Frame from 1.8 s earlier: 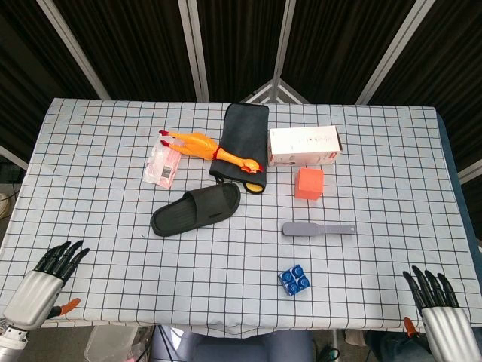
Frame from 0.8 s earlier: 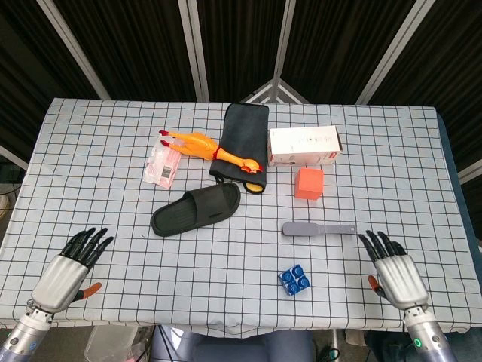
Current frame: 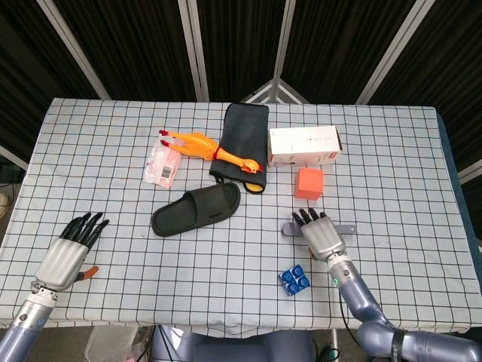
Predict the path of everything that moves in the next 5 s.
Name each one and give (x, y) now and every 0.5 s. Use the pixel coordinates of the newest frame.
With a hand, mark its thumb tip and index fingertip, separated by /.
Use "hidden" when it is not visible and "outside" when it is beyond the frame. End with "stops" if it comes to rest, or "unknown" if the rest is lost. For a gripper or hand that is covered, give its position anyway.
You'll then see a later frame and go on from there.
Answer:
gray shoe brush: (319, 229) (319, 229) (319, 229) (319, 229) (319, 229) (319, 228) (318, 227) (317, 227) (313, 225) (283, 220) (249, 222)
left robot hand: (98, 267)/(108, 220) (94, 265)/(102, 218) (91, 264)/(100, 217) (92, 265)/(101, 217) (91, 265)/(100, 217) (92, 265)/(100, 217) (92, 265)/(100, 217) (96, 262)/(106, 220) (115, 259)/(130, 225) (147, 253)/(164, 218) (158, 250)/(175, 216)
right robot hand: (310, 248)/(292, 213) (298, 242)/(282, 216) (298, 239)/(284, 214) (300, 238)/(286, 213) (300, 238)/(286, 214) (300, 237)/(287, 215) (300, 236)/(288, 216) (299, 236)/(288, 218) (295, 235)/(283, 216) (265, 232)/(253, 213) (231, 233)/(218, 215)

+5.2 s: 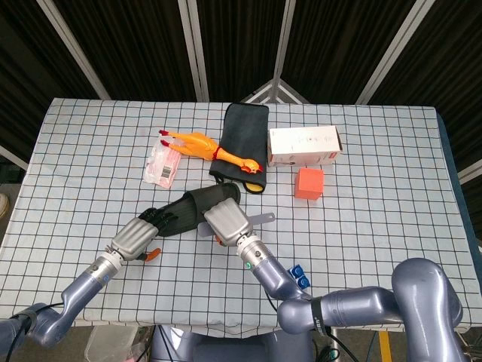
gray shoe brush: (235, 223) (228, 214) (217, 215) (224, 209) (238, 204) (229, 212) (229, 211) (245, 204) (272, 207) (334, 222) (350, 234)
left robot hand: (160, 250)/(177, 216) (161, 250)/(178, 218) (162, 248)/(178, 217) (162, 248)/(178, 217) (161, 249)/(177, 218) (162, 249)/(178, 218) (162, 249)/(178, 219) (163, 251)/(178, 219) (160, 261)/(171, 217) (135, 267)/(137, 215) (125, 274)/(124, 222)
right robot hand: (218, 235)/(205, 216) (211, 224)/(200, 207) (199, 226)/(189, 208) (206, 219)/(196, 201) (222, 215)/(211, 198) (213, 223)/(202, 206) (213, 223)/(201, 206) (228, 214)/(216, 197) (254, 216)/(243, 198) (312, 228)/(307, 206) (328, 239)/(321, 214)

